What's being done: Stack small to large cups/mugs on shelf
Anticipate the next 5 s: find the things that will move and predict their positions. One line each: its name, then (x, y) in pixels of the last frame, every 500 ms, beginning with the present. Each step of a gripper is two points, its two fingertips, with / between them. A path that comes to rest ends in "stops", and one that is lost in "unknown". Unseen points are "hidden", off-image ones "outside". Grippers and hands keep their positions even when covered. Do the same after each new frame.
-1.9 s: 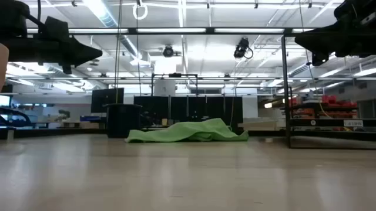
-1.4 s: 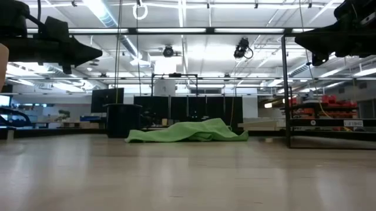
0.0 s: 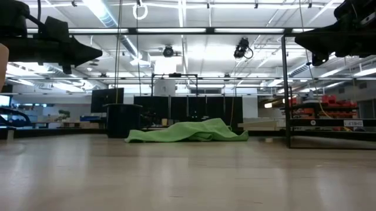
robot's left gripper: (102, 54)/(102, 53) (102, 54)/(102, 53) (102, 54)/(102, 53) (102, 54)/(102, 53) (102, 54)/(102, 53) (102, 54)/(102, 53) (99, 37)/(99, 36) stops

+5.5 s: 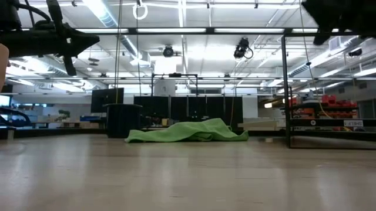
robot's right gripper: outside/(302, 2) outside outside outside outside outside outside outside outside outside outside

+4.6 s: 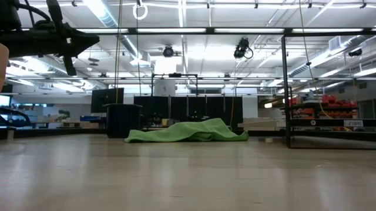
pink mug: hidden hidden hidden hidden hidden hidden (254, 9) (260, 35) (264, 64) (264, 72) (276, 91)
robot's right gripper: outside outside outside outside outside outside outside (259, 36)/(259, 36) (268, 59)/(268, 59) (268, 68)/(268, 68) (275, 85)/(275, 85)

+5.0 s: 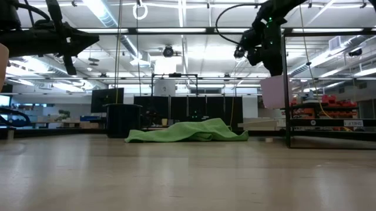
pink mug: (276, 91) (275, 99) (276, 104) (276, 105) stops
robot's right gripper: (275, 85)/(275, 85) (272, 92)/(272, 92) (273, 97)/(273, 97) (272, 97)/(272, 97) (269, 98)/(269, 98) (268, 98)/(268, 98) (271, 102)/(271, 102) (269, 101)/(269, 101) stops

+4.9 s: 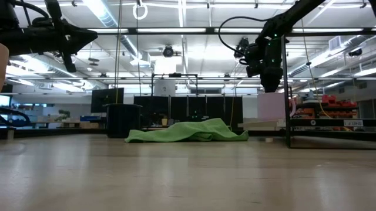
robot's left gripper: (98, 36)/(97, 34) (98, 36)/(97, 33) (97, 34)/(96, 31) outside outside outside outside outside outside (71, 4)/(72, 1) (45, 21)/(46, 18)
robot's right gripper: (268, 101)/(267, 101) (267, 95)/(267, 95) (267, 79)/(267, 80) (261, 53)/(261, 54) (263, 22)/(264, 26) (272, 0)/(273, 6) outside/(274, 3) outside/(272, 4) stops

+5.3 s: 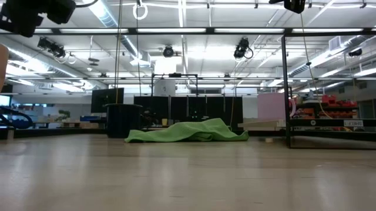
orange cup: (3, 67) (3, 67) (3, 67) (3, 67) (4, 70) (5, 73) (5, 74) (6, 82) (6, 82) (6, 82) (8, 87)
robot's left gripper: (26, 37)/(28, 34) outside outside outside outside outside outside outside outside outside outside
robot's right gripper: outside/(271, 3) outside/(271, 3) outside/(273, 4) (283, 9)/(284, 14) (306, 54)/(310, 55) (308, 90)/(313, 91) (314, 101)/(315, 101) (316, 102)/(317, 102) (317, 104)/(317, 104) (314, 103)/(314, 103) (293, 91)/(293, 91)

